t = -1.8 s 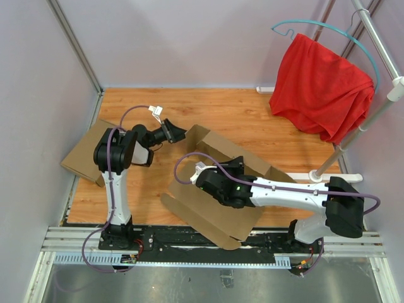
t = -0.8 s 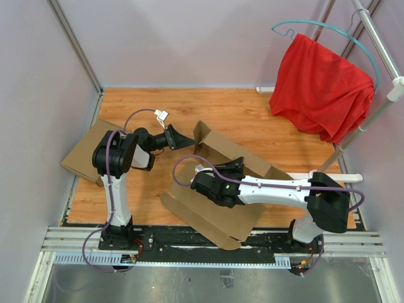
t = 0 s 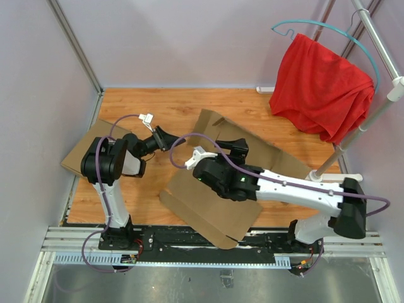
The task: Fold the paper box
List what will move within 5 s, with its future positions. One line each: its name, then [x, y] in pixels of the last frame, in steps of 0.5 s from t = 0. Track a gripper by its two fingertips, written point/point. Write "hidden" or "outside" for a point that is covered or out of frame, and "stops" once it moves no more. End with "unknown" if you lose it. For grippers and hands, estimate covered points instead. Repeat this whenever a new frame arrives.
unfolded brown cardboard box: [232, 176] [229, 177] [229, 177] [229, 177] [229, 177] [228, 176] [224, 169] [215, 150] [221, 155] [230, 171] [228, 177]
robot's left gripper: [184, 140]/[185, 139] [184, 139]/[185, 138] [179, 123]/[182, 122] [175, 132]/[180, 130] [175, 135]/[180, 133] [176, 135]/[180, 133] [175, 135]/[180, 133] [173, 136]/[178, 134] [152, 127]/[161, 127] [150, 139]/[160, 140] [168, 146]/[175, 149]
robot's right gripper: [237, 156]/[243, 138] [258, 110]/[282, 102] [250, 118]/[270, 113] [248, 127]/[264, 118] [252, 129]/[262, 123] [254, 135]/[269, 128] [261, 140]/[262, 140] [251, 119]/[251, 119] [240, 118]/[240, 117] [237, 126]/[237, 126] [234, 136]/[234, 135]

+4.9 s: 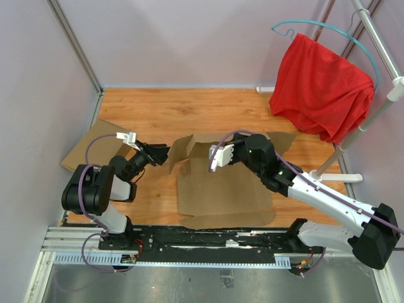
unfolded brown cardboard box: [228, 176] [228, 184] [230, 183] [230, 183] [231, 181] [232, 177] [233, 173] [231, 173] [230, 172] [232, 175] [231, 177]
robot's left gripper: [166, 145]/[173, 147] [174, 150]/[180, 154] [177, 153]/[182, 157] [178, 161]/[183, 164] [174, 154]/[180, 159] [175, 156]/[182, 161] [178, 157]/[184, 161] [168, 150]/[177, 153] [169, 149]/[178, 152] [175, 151]/[184, 155] [182, 159]/[191, 163]
robot's right gripper: [234, 134]/[234, 133] [229, 146]/[229, 144] [231, 144]/[231, 139] [231, 142]/[231, 139] [232, 136]/[232, 135] [230, 131]/[230, 130] [229, 125]/[229, 125] [230, 126]/[230, 125] [229, 125]/[229, 125] [231, 130]/[231, 129] [231, 135]/[231, 134]

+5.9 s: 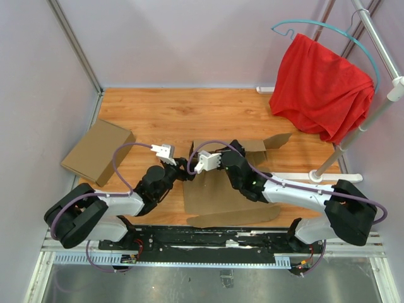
unfolded brown cardboard box: [230, 181] [229, 181] [227, 182] [222, 182] [220, 183] [220, 183] [220, 183] [220, 179] [219, 171] [218, 168] [218, 168]
robot's left gripper: [185, 158]/[198, 162] [184, 157]/[197, 161] [184, 159]/[198, 162] [182, 158]/[196, 160] [178, 155]/[192, 156] [174, 155]/[189, 158] [176, 162]/[191, 166] [174, 161]/[190, 164] [172, 161]/[186, 164] [171, 157]/[184, 158] [164, 140]/[177, 138]
robot's right gripper: [233, 141]/[233, 141] [233, 144]/[233, 143] [232, 148]/[232, 146] [228, 148]/[228, 144] [225, 143]/[225, 142] [226, 146]/[227, 142] [227, 146]/[227, 141] [226, 147]/[228, 139] [220, 137]/[225, 127] [223, 89]/[238, 81] [245, 119]/[260, 118]

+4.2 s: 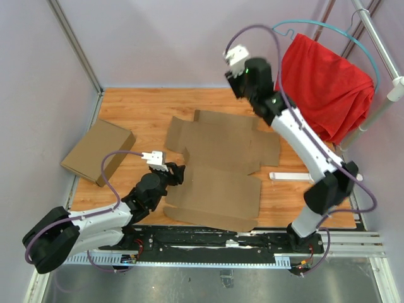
unfolded brown cardboard box: [218, 168] [218, 168] [218, 168] [218, 168] [218, 168] [219, 168] [218, 171] [215, 178] [219, 177] [229, 168] [231, 172]
robot's left gripper: [171, 163]/[184, 164] [161, 153]/[174, 151] [165, 141]/[178, 140] [159, 140]/[171, 138] [155, 141]/[166, 138] [154, 140]/[165, 137] [152, 144]/[163, 141] [149, 150]/[160, 148] [145, 151]/[155, 149] [145, 151]/[153, 150] [166, 152]/[176, 154]
robot's right gripper: [234, 86]/[245, 79] [233, 126]/[247, 122] [247, 113]/[262, 113] [247, 116]/[258, 116] [249, 117]/[255, 118] [255, 122]/[256, 122] [257, 125]/[257, 125] [251, 129]/[251, 129] [253, 127]/[253, 127] [260, 127]/[260, 127] [263, 130]/[264, 130]

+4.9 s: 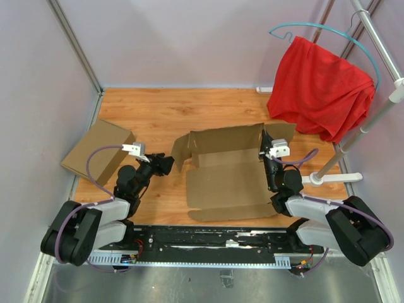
unfolded brown cardboard box: [231, 171] [229, 175] [222, 179] [220, 179] [218, 180] [216, 181] [212, 185] [207, 188] [205, 190] [204, 192] [205, 196]
robot's left gripper: [164, 154]/[174, 156] [174, 145]/[183, 150] [172, 129]/[182, 135] [178, 127]/[189, 132] [184, 122]/[195, 127] [190, 127]/[190, 127] [183, 140]/[183, 141] [176, 140]/[176, 140] [173, 143]/[173, 143] [175, 144]/[175, 144] [179, 150]/[179, 150]
robot's right gripper: [263, 129]/[263, 129] [269, 135]/[270, 135] [265, 144]/[266, 144] [264, 145]/[264, 145] [262, 146]/[262, 146] [259, 146]/[264, 145] [253, 145]/[273, 138] [230, 141]/[243, 127] [215, 146]/[227, 128] [212, 156]/[222, 138] [211, 156]/[219, 142]

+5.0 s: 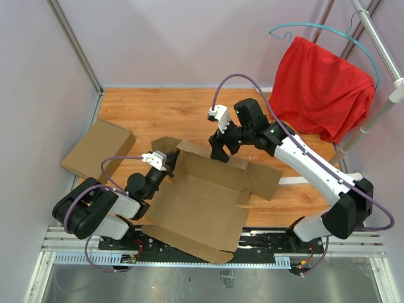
robot's left gripper: [179, 150]/[179, 150] [179, 150]/[179, 150] [179, 152]/[180, 152] [180, 153]/[180, 153] [179, 153]/[179, 153] [178, 152]/[178, 153] [178, 151]/[179, 152] [169, 147]/[179, 152] [126, 138]/[142, 134] [138, 138]/[151, 136] [154, 137]/[161, 137]
robot's right gripper: [211, 157]/[220, 142] [217, 162]/[227, 146] [207, 152]/[217, 133] [207, 163]/[214, 146] [209, 171]/[215, 156] [209, 171]/[214, 159] [210, 169]/[214, 160] [212, 167]/[217, 159] [213, 163]/[218, 154] [216, 160]/[221, 151] [216, 161]/[221, 153]

